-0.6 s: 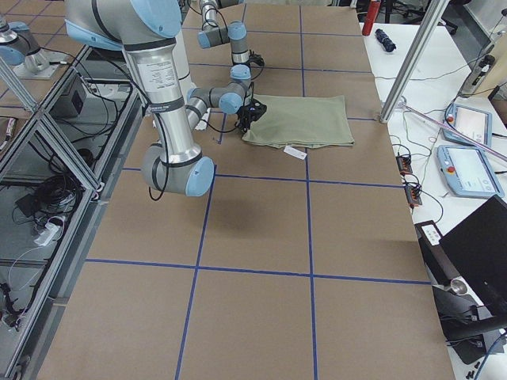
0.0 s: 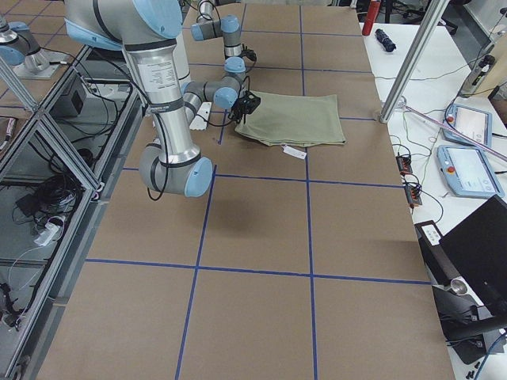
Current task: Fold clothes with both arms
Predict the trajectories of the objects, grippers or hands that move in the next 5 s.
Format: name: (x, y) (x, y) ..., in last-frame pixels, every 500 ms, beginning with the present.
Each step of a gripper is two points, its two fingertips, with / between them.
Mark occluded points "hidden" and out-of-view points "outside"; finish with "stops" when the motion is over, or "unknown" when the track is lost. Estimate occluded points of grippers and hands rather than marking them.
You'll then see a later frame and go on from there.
robot's left gripper: (239, 93)/(240, 93) (223, 85)/(223, 86) (235, 80)/(235, 81) (263, 83)/(264, 83) (286, 87)/(286, 87) (302, 89)/(302, 89) (324, 78)/(328, 82) (324, 70)/(331, 76) (323, 47)/(326, 54) (322, 13)/(319, 21) outside/(306, 3)
robot's right gripper: (240, 123)/(239, 124) (225, 111)/(224, 112) (240, 112)/(239, 112) (268, 114)/(268, 114) (286, 116)/(286, 117) (301, 122)/(300, 122) (319, 120)/(312, 127) (330, 118)/(319, 130) (332, 145)/(325, 160) (325, 197)/(326, 218) (306, 231)/(313, 258)

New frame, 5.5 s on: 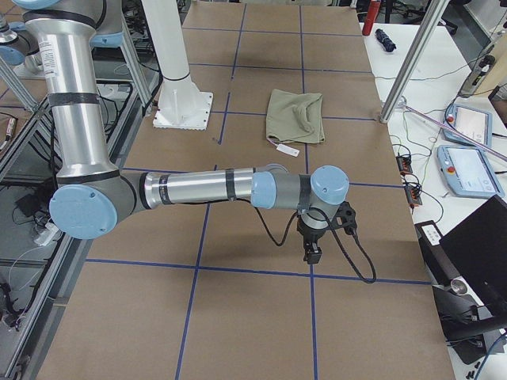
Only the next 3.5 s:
robot's left gripper: outside/(293, 2) outside/(287, 2) outside stops
robot's right gripper: (300, 232)/(306, 259) (295, 238)/(297, 266) (293, 237)/(295, 265) (291, 240)/(293, 268) (283, 250)/(284, 279) stops

